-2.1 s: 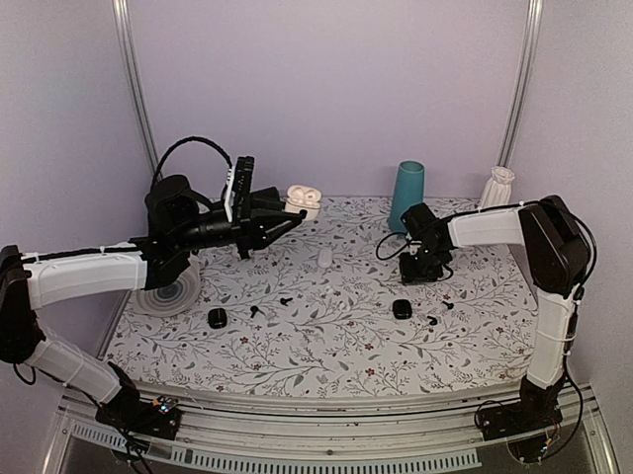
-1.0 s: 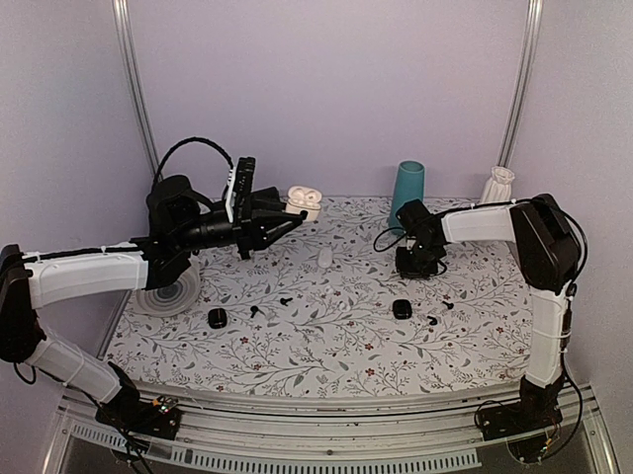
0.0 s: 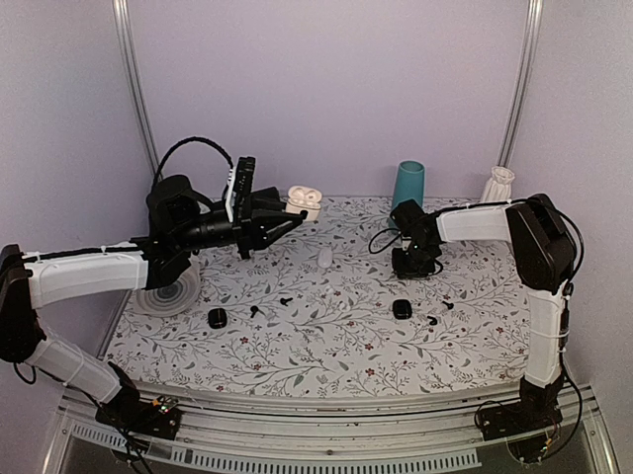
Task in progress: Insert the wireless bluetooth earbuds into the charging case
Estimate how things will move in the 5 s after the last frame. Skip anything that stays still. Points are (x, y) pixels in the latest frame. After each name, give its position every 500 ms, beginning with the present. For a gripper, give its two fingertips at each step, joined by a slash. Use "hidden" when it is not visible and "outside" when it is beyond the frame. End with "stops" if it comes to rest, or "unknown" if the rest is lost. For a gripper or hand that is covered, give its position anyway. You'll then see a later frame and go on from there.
white charging case: (304, 203) (304, 203) (305, 203) (305, 203) (306, 202) (307, 203) (312, 208) (314, 211) (316, 212) (320, 229) (321, 227)
robot's left gripper: (299, 211)/(300, 218) (299, 211)/(300, 218) (299, 211)/(301, 217) (300, 210)/(301, 217) (301, 210)/(302, 216) (303, 211)/(304, 217) (307, 214)/(310, 220) (310, 219)/(313, 224) (313, 219)/(315, 225) (316, 235)/(316, 243) (317, 235)/(316, 243)
robot's right gripper: (400, 275)/(411, 275) (401, 276)/(411, 276) (403, 276)/(411, 276) (401, 277)/(411, 277) (403, 277)/(411, 277) (405, 278)/(410, 278) (407, 272)/(412, 272) (405, 256)/(410, 257) (398, 225)/(403, 226) (368, 188)/(374, 187) (342, 191)/(348, 188)

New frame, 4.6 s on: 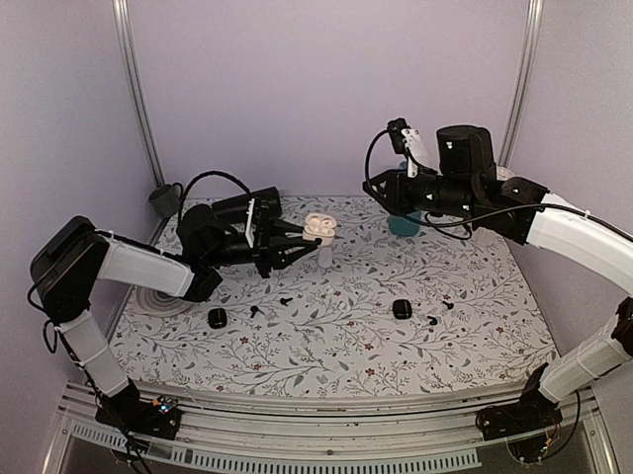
white charging case: (319, 229) (321, 227) (321, 227) (318, 225) (316, 222) (315, 217) (316, 214) (317, 212) (319, 213) (320, 212) (313, 204)
robot's left gripper: (315, 235)/(315, 244) (317, 234)/(316, 242) (319, 234)/(318, 240) (322, 237)/(320, 242) (323, 227)/(323, 233) (323, 226)/(323, 233) (321, 219)/(322, 225) (321, 219)/(322, 225) (318, 214)/(320, 221) (317, 220)/(319, 227) (307, 205)/(312, 211)
robot's right gripper: (365, 186)/(372, 185) (338, 191)/(345, 188) (310, 200)/(317, 195) (300, 207)/(307, 202) (304, 204)/(311, 199) (305, 206)/(311, 202) (302, 206)/(313, 200) (302, 209)/(319, 201) (312, 200)/(329, 194) (324, 151)/(339, 148) (304, 199)/(331, 197)

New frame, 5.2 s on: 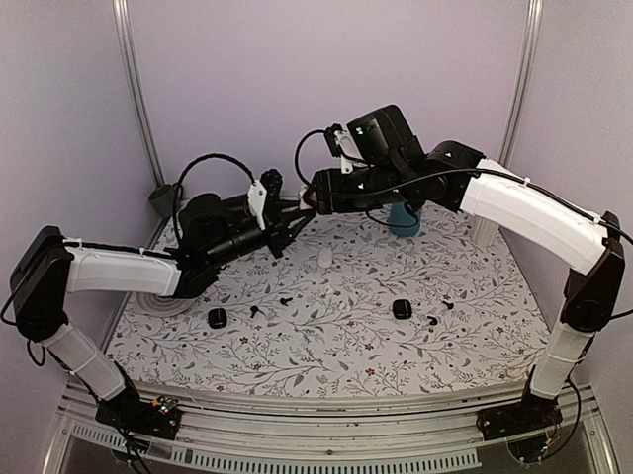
white charging case: (310, 199) (311, 204) (312, 208) (313, 209) stops
robot's left gripper: (308, 206)/(313, 212) (308, 214)/(314, 219) (311, 216)/(317, 223) stops
robot's right gripper: (306, 198)/(330, 197) (303, 190)/(320, 191) (303, 196)/(318, 197) (303, 199)/(314, 200) (303, 202)/(314, 203) (306, 204)/(317, 204) (305, 205)/(318, 205) (305, 209)/(318, 208) (307, 209)/(318, 209) stops

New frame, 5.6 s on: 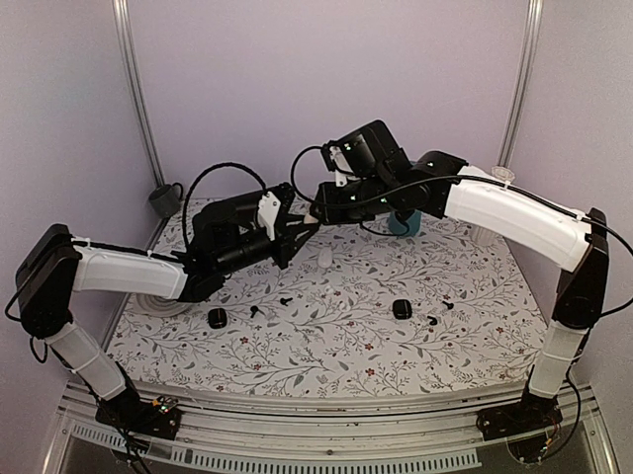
robot's right gripper: (314, 211)/(324, 210) (317, 209)/(327, 209) (316, 208)/(329, 208) (313, 201)/(329, 200) (305, 203)/(323, 202) (308, 208)/(326, 206) (309, 209)/(327, 207) (314, 213)/(332, 211) (320, 208)/(338, 207) (327, 208)/(345, 208) (315, 199)/(333, 199)

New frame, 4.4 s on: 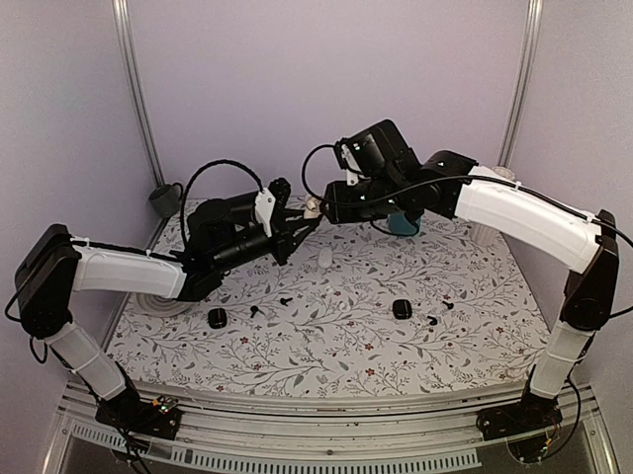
robot's right gripper: (323, 207)/(341, 207) (318, 201)/(337, 200) (309, 202)/(328, 201) (311, 205)/(329, 203) (312, 205)/(330, 204) (314, 205)/(329, 204) (314, 206)/(325, 205) stops

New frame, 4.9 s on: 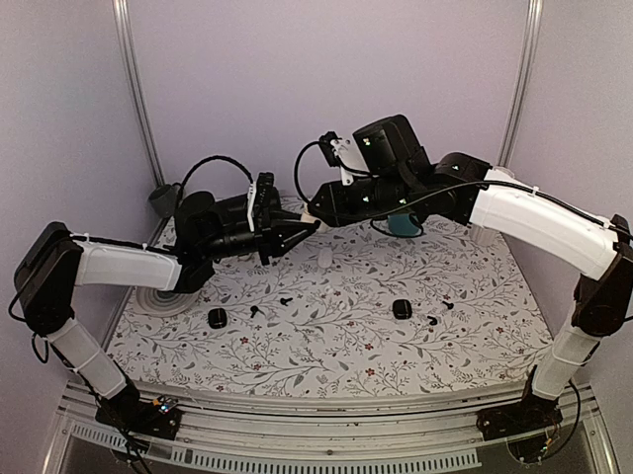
robot's right gripper: (312, 207)/(323, 205) (314, 208)/(325, 206) (323, 208)/(334, 206) (325, 203)/(335, 201) (321, 200)/(331, 199) (320, 199)/(332, 198) (320, 199)/(333, 198) (319, 196)/(333, 195) (324, 195)/(340, 193) (318, 203)/(331, 202) (317, 207)/(328, 208)

